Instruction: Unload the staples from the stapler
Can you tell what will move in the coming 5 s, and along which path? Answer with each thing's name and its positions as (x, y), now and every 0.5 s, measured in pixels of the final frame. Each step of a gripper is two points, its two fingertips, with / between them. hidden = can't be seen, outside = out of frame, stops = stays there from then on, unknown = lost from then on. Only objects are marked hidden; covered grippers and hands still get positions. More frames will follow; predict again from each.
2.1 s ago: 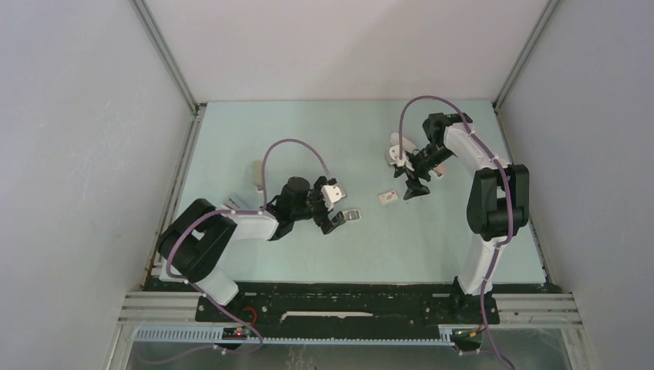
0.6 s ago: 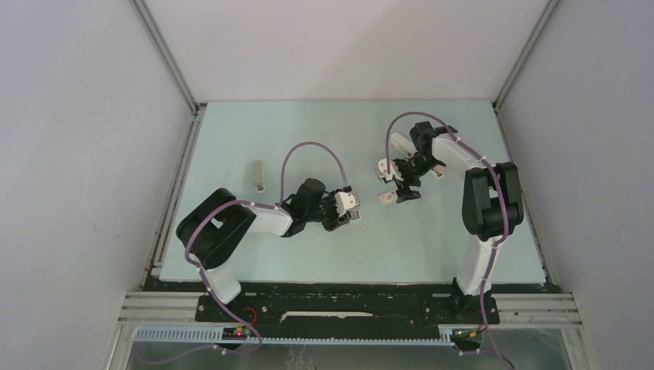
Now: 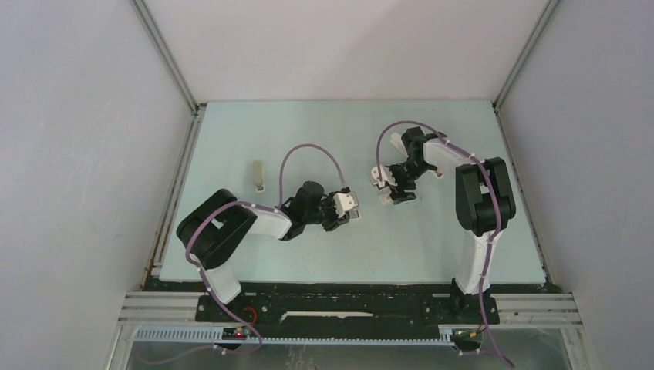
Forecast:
white staple box sleeve: (388, 197) (388, 197) (384, 203) (380, 207) (378, 209) (374, 211) (374, 212) stops
robot's left gripper: (346, 211)/(349, 220) (346, 211)/(350, 221) (351, 212)/(355, 221) (352, 213)/(356, 221) (352, 214)/(355, 222) (352, 215)/(355, 223) (354, 215)/(357, 224) stops
robot's right gripper: (394, 203)/(386, 187) (392, 203)/(388, 194) (389, 208)/(385, 201) (384, 214)/(380, 206) (382, 215)/(378, 208) (380, 215)/(376, 207) (379, 215)/(375, 208) (381, 219)/(376, 211) stops

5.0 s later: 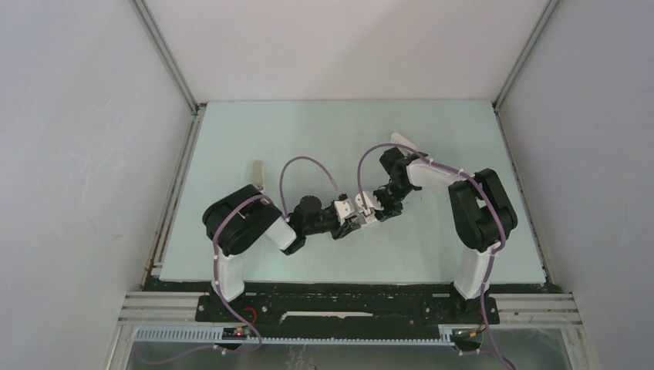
robot's left gripper: (358, 217)/(361, 225) (357, 218)/(361, 226) (360, 219)/(363, 226) (358, 216)/(365, 230) (351, 201)/(363, 222) (330, 194)/(348, 215) (303, 183)/(329, 191) (297, 192)/(322, 192) (298, 203)/(322, 200) (297, 213)/(320, 209) (301, 214)/(323, 210)
robot's right gripper: (380, 221)/(375, 213) (380, 222)/(374, 214) (379, 223)/(374, 215) (379, 225)/(373, 212) (378, 221)/(371, 201) (386, 212)/(385, 192) (390, 203)/(395, 189) stops

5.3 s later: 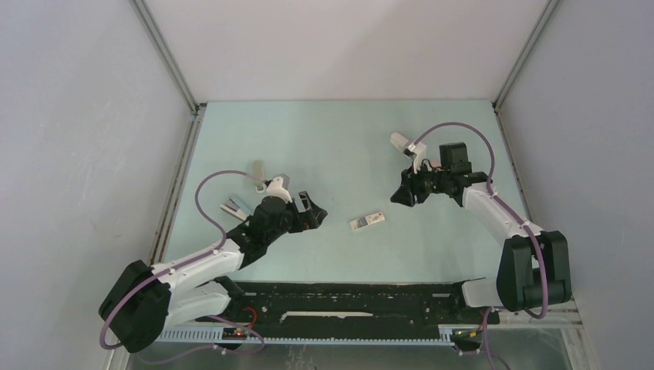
robot's left gripper: (302, 215)/(325, 211) (307, 216)/(329, 212) (311, 221)/(331, 216) (331, 220)/(343, 217) (344, 226)/(350, 225) (348, 226)/(352, 226) (350, 227)/(353, 226) stops
robot's right gripper: (391, 199)/(396, 193) (391, 200)/(397, 194) (387, 200)/(392, 197) (391, 203)/(393, 201) (387, 211)/(390, 210) (387, 213)/(390, 212) (384, 215)/(386, 213) (382, 215)/(384, 214) stops

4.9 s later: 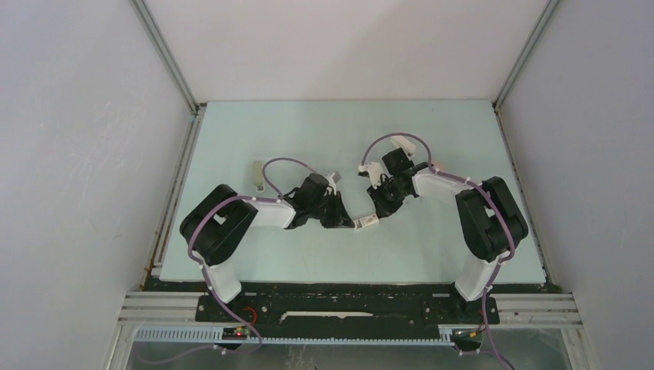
robot's left gripper: (354, 225)/(354, 225) (354, 225)/(354, 225) (354, 225)/(354, 225) (353, 224)/(355, 224) (347, 222)/(351, 221) (336, 217)/(341, 216) (333, 222)/(338, 221) (334, 227)/(336, 227) (334, 230)/(336, 230) (337, 230)/(337, 230) (349, 227)/(349, 227)

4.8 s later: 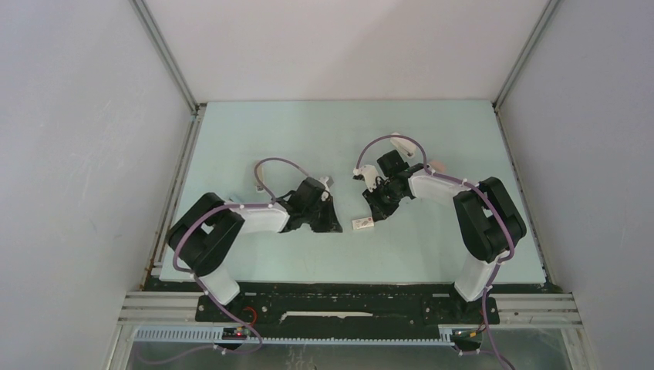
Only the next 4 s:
robot's left gripper: (342, 230)/(342, 230) (354, 228)/(354, 228) (352, 228)/(352, 228) (317, 196)/(324, 197) (249, 167)/(278, 165) (219, 148)/(252, 144) (217, 153)/(249, 149) stops
robot's right gripper: (374, 220)/(376, 217) (373, 221)/(375, 218) (375, 220)/(377, 218) (393, 201)/(398, 197) (421, 151)/(441, 134) (445, 125)/(470, 116) (444, 119)/(468, 116) (445, 122)/(469, 120) (444, 124)/(468, 123)

